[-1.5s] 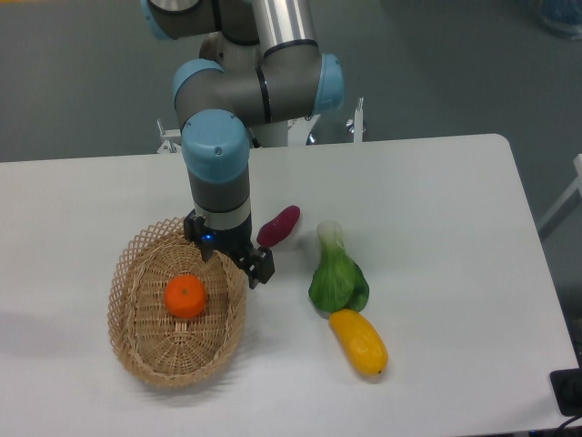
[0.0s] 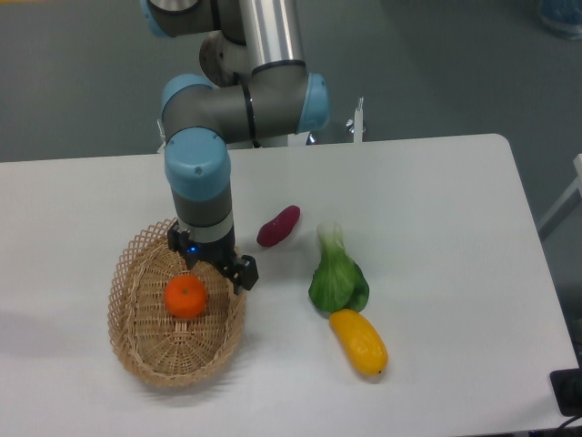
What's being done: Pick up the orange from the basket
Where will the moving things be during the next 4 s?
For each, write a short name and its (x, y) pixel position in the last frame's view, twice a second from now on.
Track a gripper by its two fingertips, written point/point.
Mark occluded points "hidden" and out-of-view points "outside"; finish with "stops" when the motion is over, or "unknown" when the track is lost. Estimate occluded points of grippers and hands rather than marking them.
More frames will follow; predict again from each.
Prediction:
orange: (185, 296) (185, 297) (184, 297) (183, 298) (191, 309) (231, 301) (310, 268) (337, 256) (337, 254)
gripper: (237, 289)/(193, 266) (208, 296)/(167, 272) (202, 304)/(162, 279) (203, 306)/(165, 285) (194, 307)/(169, 293) (238, 323)/(209, 307) (350, 279)/(322, 259) (355, 264)/(327, 244) (355, 264)/(326, 245)

